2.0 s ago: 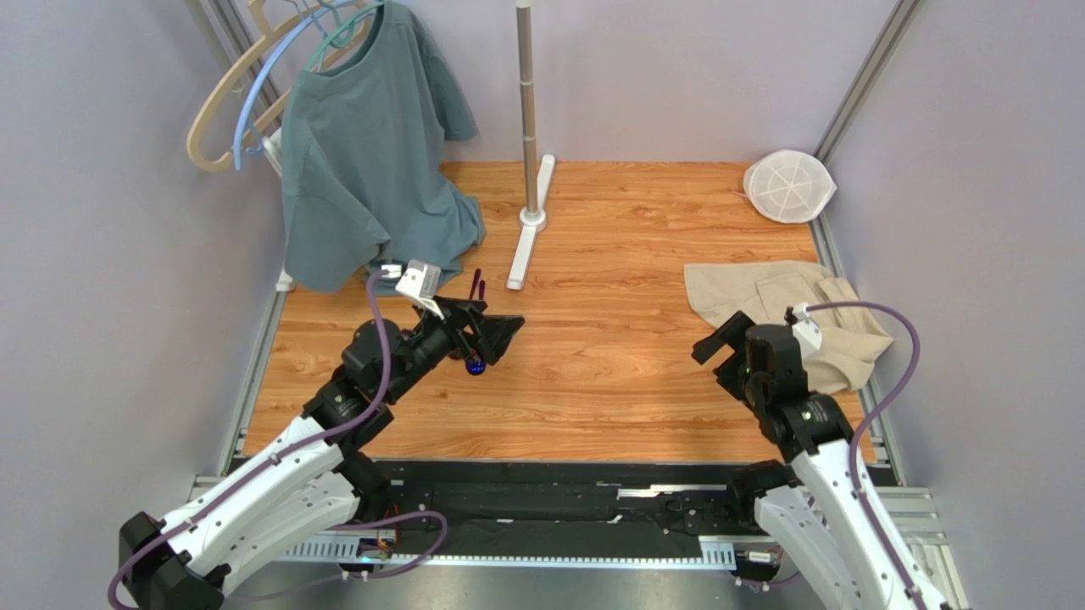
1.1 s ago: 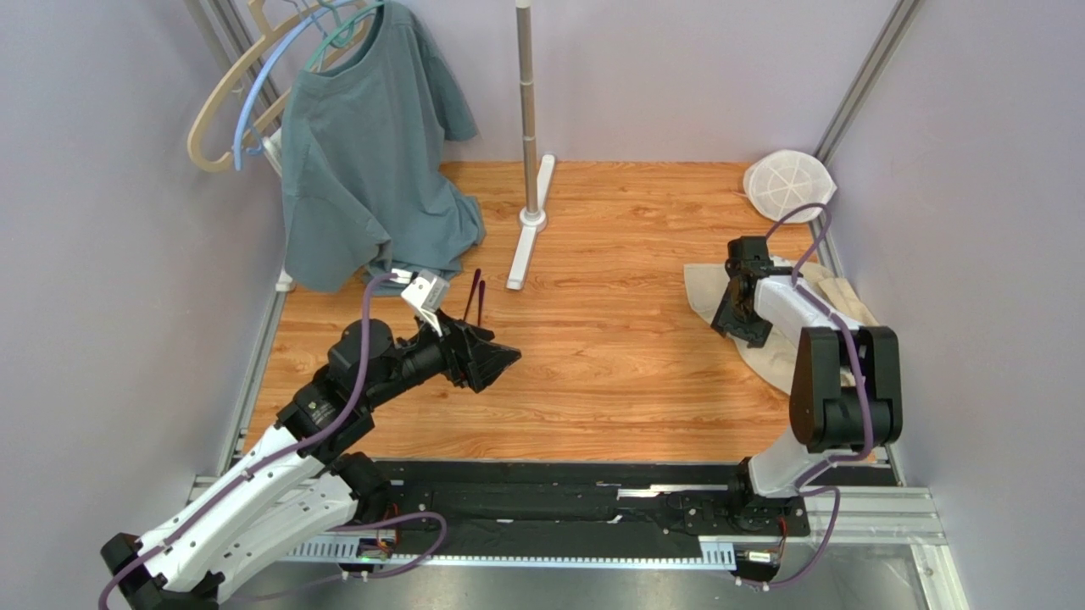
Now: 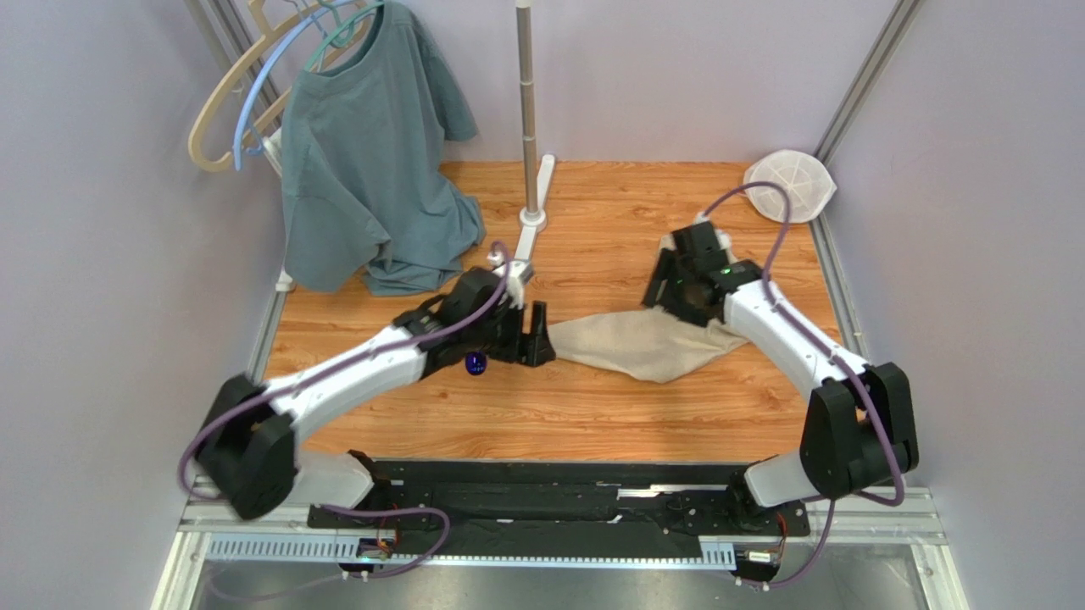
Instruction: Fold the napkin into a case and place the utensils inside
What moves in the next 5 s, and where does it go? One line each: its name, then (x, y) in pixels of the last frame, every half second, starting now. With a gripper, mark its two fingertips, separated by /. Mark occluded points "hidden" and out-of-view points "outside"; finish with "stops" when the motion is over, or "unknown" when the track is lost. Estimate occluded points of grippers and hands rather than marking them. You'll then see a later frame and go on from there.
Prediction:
beige cloth napkin: (681, 317) (681, 317) (681, 317) (678, 322) (678, 322) (672, 323) (665, 325) (662, 327) (669, 327) (673, 333) (662, 334)
robot's left gripper: (523, 348)/(554, 355) (517, 333)/(551, 336) (542, 323)/(552, 324) (543, 338)/(543, 338) (520, 350)/(547, 352) (536, 347)/(536, 347) (554, 341)/(554, 341) (551, 364)/(551, 364) (555, 372)/(555, 372) (550, 363)/(550, 363) (496, 271)/(496, 271)
robot's right gripper: (648, 305)/(680, 316) (723, 275)/(752, 287) (718, 275)/(746, 282) (704, 294)/(736, 302) (701, 295)/(732, 305) (704, 283)/(739, 293) (699, 323)/(726, 333) (698, 368)/(717, 380) (743, 319)/(771, 337) (763, 331)/(763, 331) (842, 300)/(842, 300)

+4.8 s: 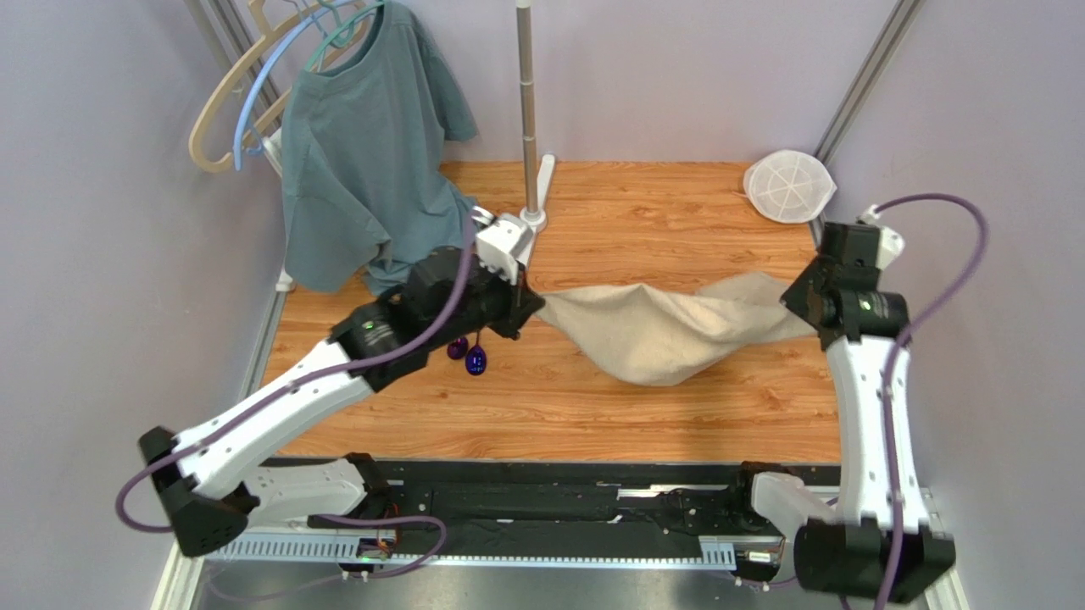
beige cloth napkin: (675, 325) (648, 344) (674, 352) (690, 351) (693, 351) (666, 348) (654, 347) (657, 347) (658, 347) (658, 347) (660, 325)
robot's left gripper: (543, 301)/(543, 301) (451, 277)/(451, 277) (560, 194)/(560, 194) (564, 240)/(590, 253) (588, 344)/(610, 354) (596, 350)/(612, 358) (592, 379)/(596, 381) (581, 384)/(586, 385) (588, 363)/(602, 368) (584, 310)/(597, 312) (600, 284)/(612, 284)
robot's right gripper: (801, 302)/(801, 302) (826, 321)/(826, 321) (777, 259)/(790, 269) (764, 287)/(797, 311) (737, 359)/(762, 378) (723, 286)/(748, 306) (750, 259)/(755, 262) (754, 269)/(761, 274) (757, 257)/(783, 272) (724, 323)/(754, 343) (713, 305)/(739, 326)

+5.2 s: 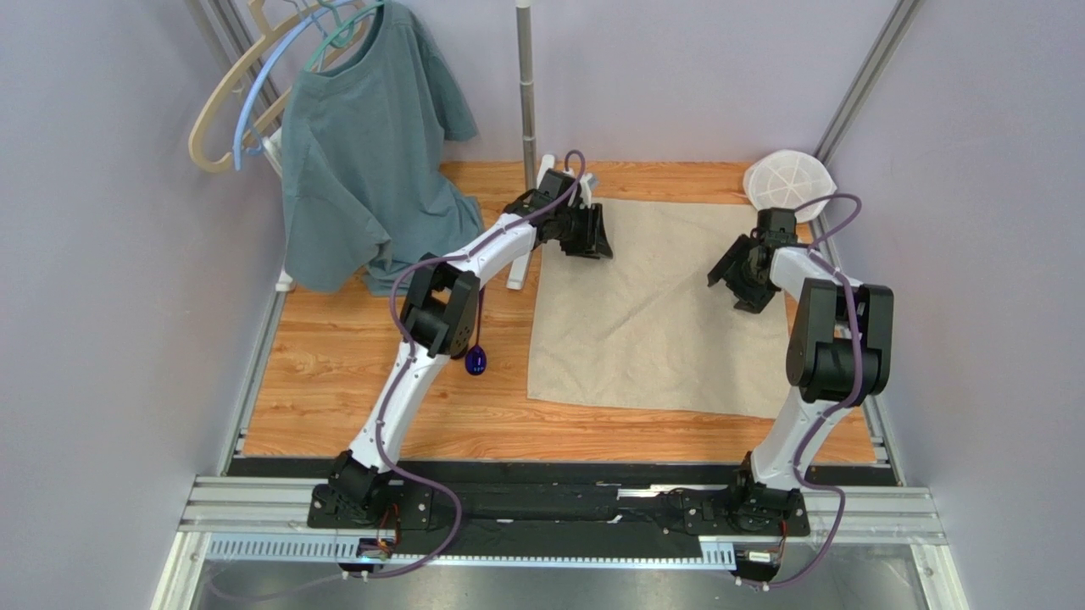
beige cloth napkin: (661, 308) (661, 308) (661, 308) (661, 308) (663, 308) (664, 308) (665, 308) (665, 309) (667, 310) (671, 305) (692, 312)
robot's left gripper: (601, 257)/(613, 256) (597, 258)/(613, 259) (556, 346)/(572, 349) (522, 350)/(547, 355) (502, 376)/(533, 374) (515, 390)/(545, 386) (541, 383)/(542, 383) (541, 379)/(541, 379) (544, 375)/(544, 375) (547, 363)/(547, 363) (538, 267)/(538, 267)
robot's right gripper: (714, 285)/(739, 305) (786, 356)/(805, 381) (789, 394)/(805, 422) (786, 402)/(799, 423) (792, 405)/(792, 405) (793, 403)/(793, 403) (795, 399)/(795, 399) (788, 402)/(799, 423) (786, 402)/(799, 427) (795, 405)/(795, 405) (894, 305)/(894, 305)

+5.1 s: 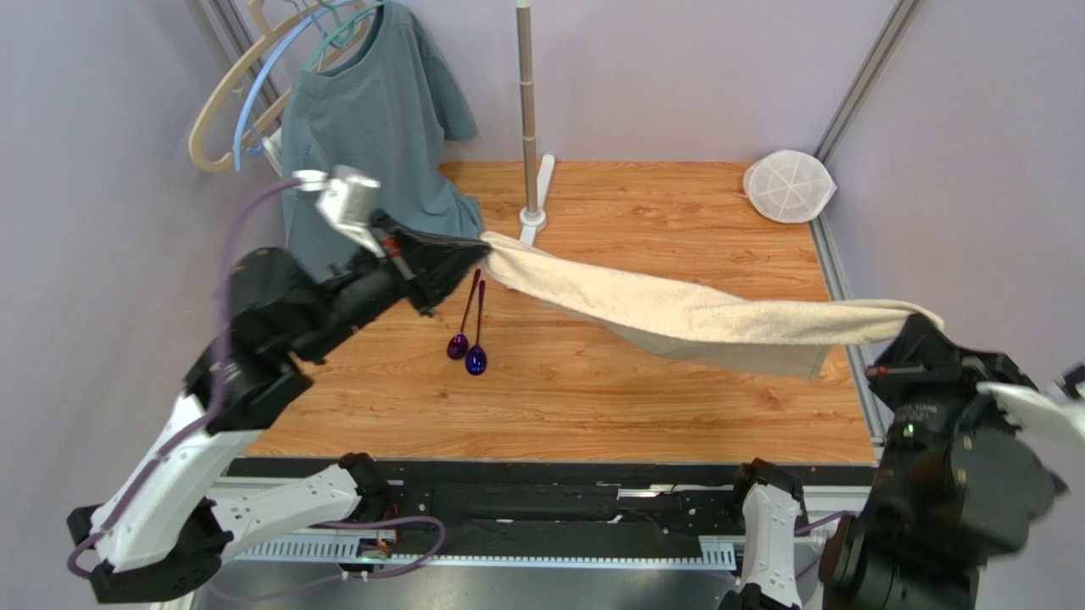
beige cloth napkin: (699, 315) (645, 342) (657, 297) (661, 259) (661, 269) (661, 273) stops
robot's left gripper: (494, 243)/(494, 243) (529, 179)/(529, 179) (568, 168)/(568, 168) (570, 180)/(570, 180) (550, 243)/(550, 243) (546, 280)/(546, 280) (546, 297)/(546, 297) (548, 296)/(548, 296) (544, 302)/(544, 302) (544, 302)/(544, 302) (532, 304)/(559, 303)
robot's right gripper: (924, 316)/(924, 316) (869, 277)/(869, 277) (799, 207)/(799, 207) (783, 219)/(783, 219) (781, 256)/(781, 256) (779, 282)/(779, 282) (777, 298)/(777, 298) (777, 306)/(777, 306) (778, 312)/(778, 312) (775, 317)/(775, 317) (767, 307)/(790, 322)

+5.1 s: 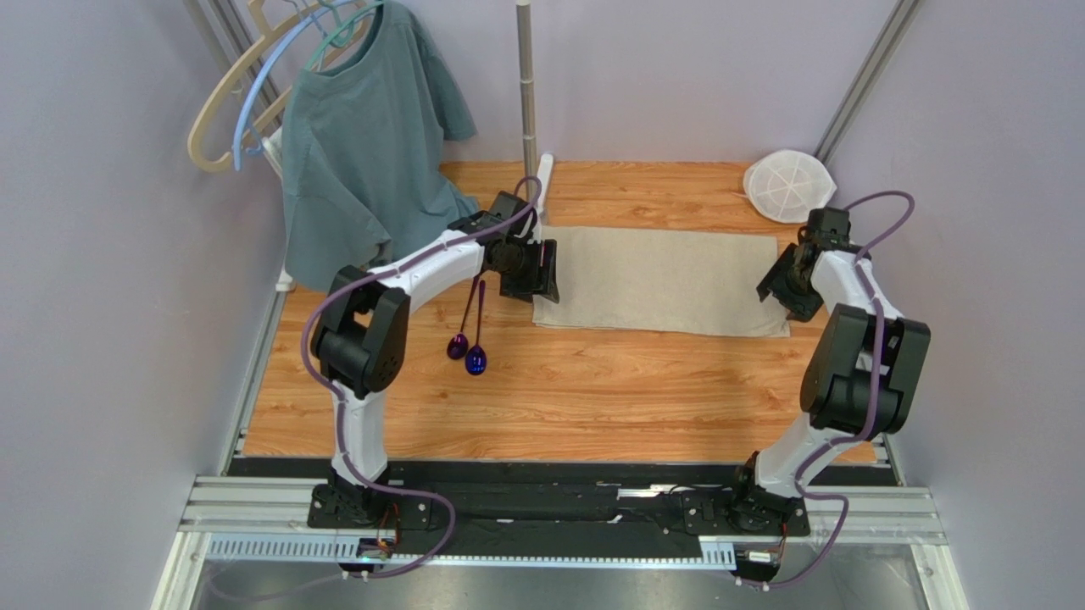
beige cloth napkin: (661, 280) (661, 280) (656, 297) (653, 310) (654, 311) stops
robot's left gripper: (535, 301)/(558, 300) (566, 310)/(567, 310) (546, 340)/(551, 339) (557, 334)/(560, 334) (561, 328)/(564, 328) (560, 330)/(563, 330) (577, 335)/(580, 335) (587, 327)/(591, 326) stops
robot's right gripper: (765, 300)/(788, 316) (741, 305)/(753, 313) (769, 320)/(788, 334) (770, 360)/(771, 360) (773, 357)/(777, 360) (774, 355)/(790, 368) (783, 347)/(803, 364) (775, 330)/(797, 346) (770, 349)/(794, 367) (760, 343)/(781, 360) (786, 348)/(808, 364)

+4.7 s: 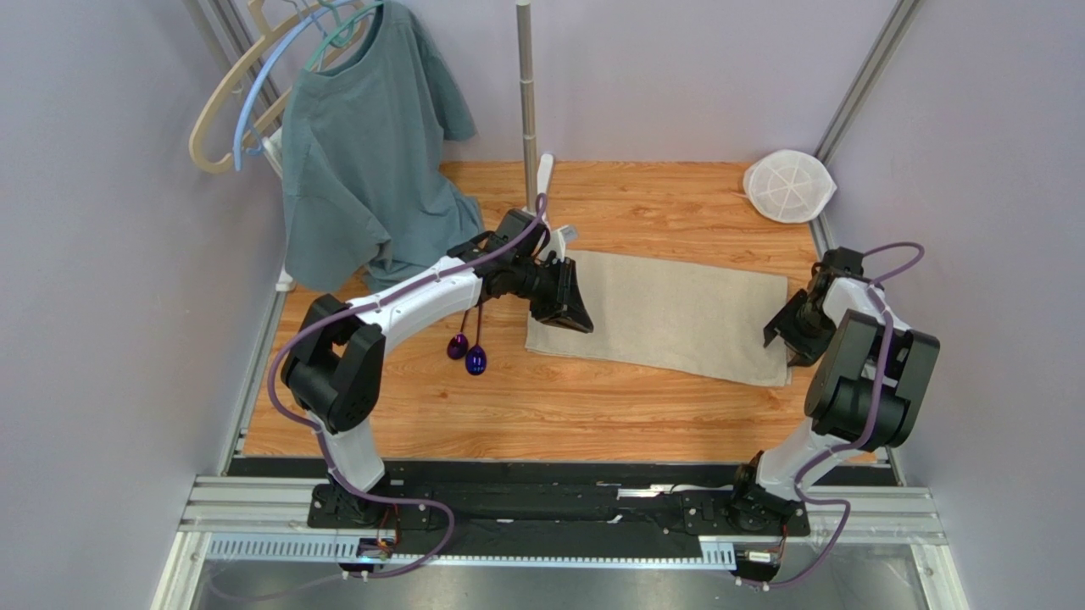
beige cloth napkin: (661, 315) (661, 315) (661, 315) (661, 315) (661, 320) (681, 327) (663, 339) (647, 344) stops
robot's right gripper: (770, 346)/(791, 363) (783, 328)/(805, 342) (771, 325)/(792, 335) (776, 325)/(777, 325) (781, 332)/(781, 332) (795, 324)/(795, 324) (735, 301)/(735, 301) (638, 313)/(639, 313) (612, 315)/(612, 315) (599, 322)/(599, 322) (595, 328)/(595, 329)

